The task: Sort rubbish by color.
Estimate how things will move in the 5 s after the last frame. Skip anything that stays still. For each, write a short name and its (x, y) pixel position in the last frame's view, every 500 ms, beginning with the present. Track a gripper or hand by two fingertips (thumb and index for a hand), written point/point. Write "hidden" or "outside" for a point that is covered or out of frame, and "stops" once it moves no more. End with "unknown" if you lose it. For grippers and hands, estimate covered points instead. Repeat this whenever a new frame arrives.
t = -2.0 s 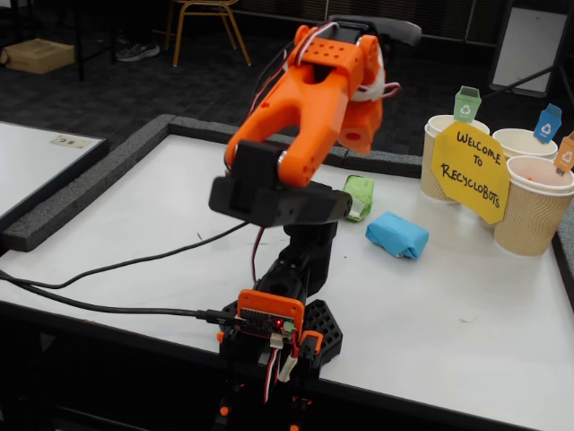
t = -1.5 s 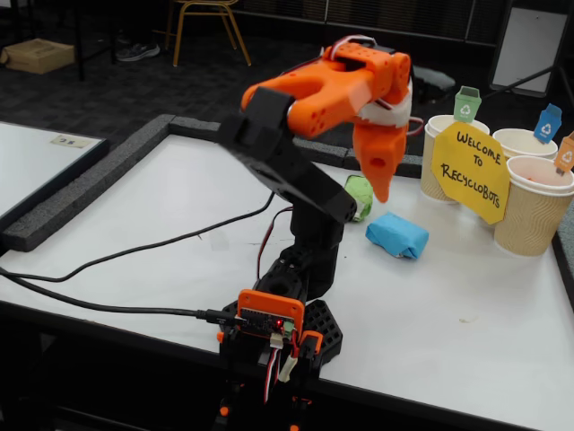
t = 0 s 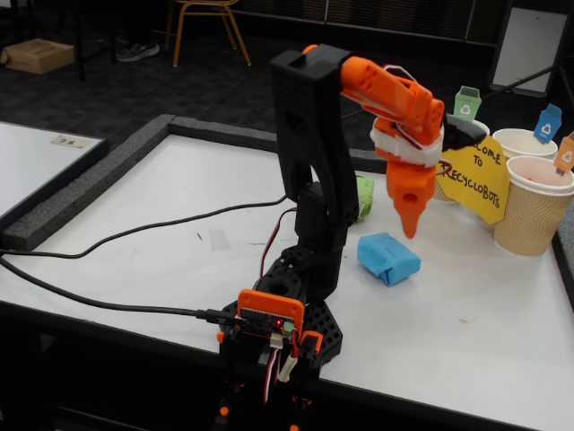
blue paper packet: (388, 259) (388, 259) (388, 259) (365, 261) (352, 261) stops
gripper: (411, 240)/(413, 228) (433, 188)/(434, 175) (416, 218)/(419, 205) (391, 254)/(393, 241) (383, 260)/(385, 246) (365, 238)/(364, 228) (377, 206)/(376, 199) (361, 179)/(360, 177) (337, 186)/(337, 180) (327, 220)/(329, 213) (326, 230)/(327, 225)

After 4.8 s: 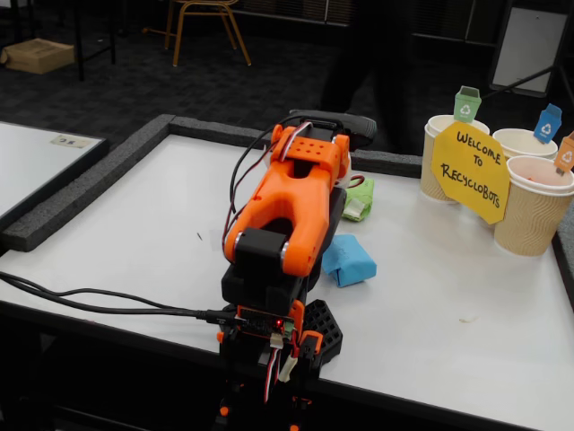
blue paper packet: (349, 260) (349, 260) (349, 260) (349, 260) (383, 234) (417, 208) (399, 227) stops
human hand: outside outside outside (422, 340)/(421, 291) (415, 286)/(420, 244) (408, 231)/(419, 197) (477, 339)/(465, 301) outside outside outside outside

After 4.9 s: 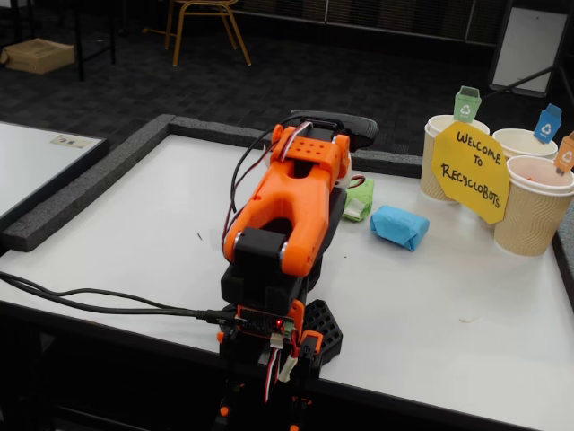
blue paper packet: (399, 227) (399, 227) (399, 227) (399, 227) (399, 227) (399, 227) (399, 227) (401, 227) (402, 227) (406, 222) (421, 193)
gripper: (326, 230)/(326, 227) (338, 213)/(338, 210) (386, 166)/(389, 158) (415, 189)/(418, 180) (412, 207)/(413, 196) (415, 211)/(415, 199) (405, 204)/(404, 188) (420, 216)/(422, 201) (401, 241)/(409, 227) (408, 235)/(410, 230) (424, 185)/(426, 180)

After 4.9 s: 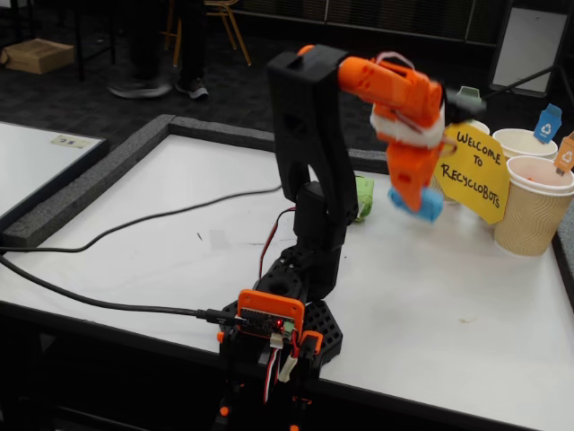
blue paper packet: (416, 202) (439, 157) (462, 113) (484, 68) (500, 80) (516, 92) hidden hidden hidden hidden hidden
gripper: (420, 207)/(422, 203) (414, 134)/(413, 130) (437, 131)/(433, 128) (496, 71)/(491, 68) (538, 73)/(533, 72) (546, 81)/(537, 79) (546, 81)/(531, 77) (511, 102)/(509, 101) (433, 67)/(431, 66) (398, 92)/(398, 91) (377, 124)/(374, 121)

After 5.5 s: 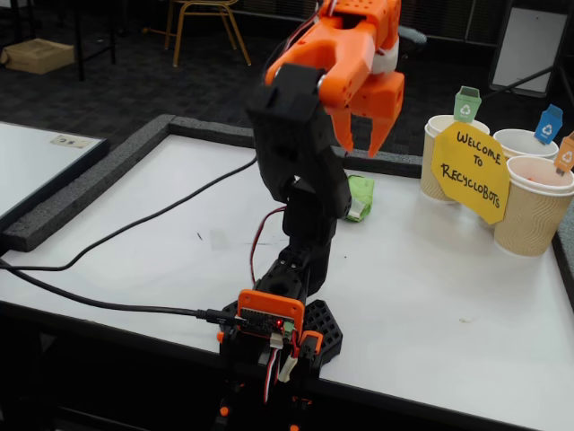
green paper packet: (358, 198) (358, 198) (358, 195) (361, 175) (364, 155) (375, 130) (398, 97) (421, 63) (453, 74) (466, 84) hidden
gripper: (371, 158)/(365, 156) (369, 180)/(358, 177) (377, 192)/(356, 186) (386, 202)/(369, 198) (375, 196)/(370, 195) (391, 104)/(387, 102) (404, 81)/(400, 78) (441, 69)/(439, 64) (475, 71)/(471, 68) (497, 68)/(492, 67) (483, 73)/(477, 71)

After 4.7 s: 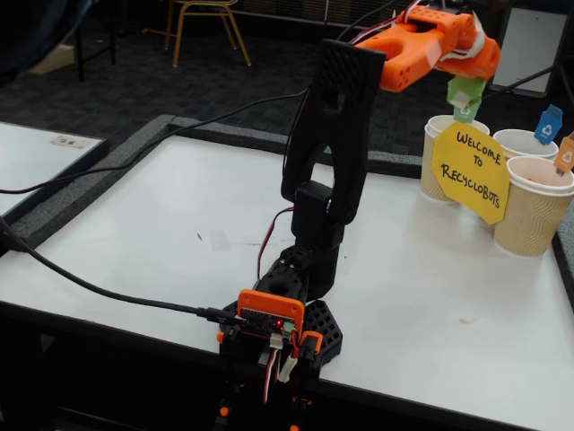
gripper: (489, 74)/(485, 73) (485, 73)/(475, 70) (506, 67)/(492, 63) (462, 110)/(454, 107) (431, 67)/(423, 62) (422, 115)/(418, 108) (406, 132)/(408, 123) (372, 189)/(376, 180) (338, 223)/(342, 214) (328, 224)/(330, 218) (326, 223)/(326, 223)

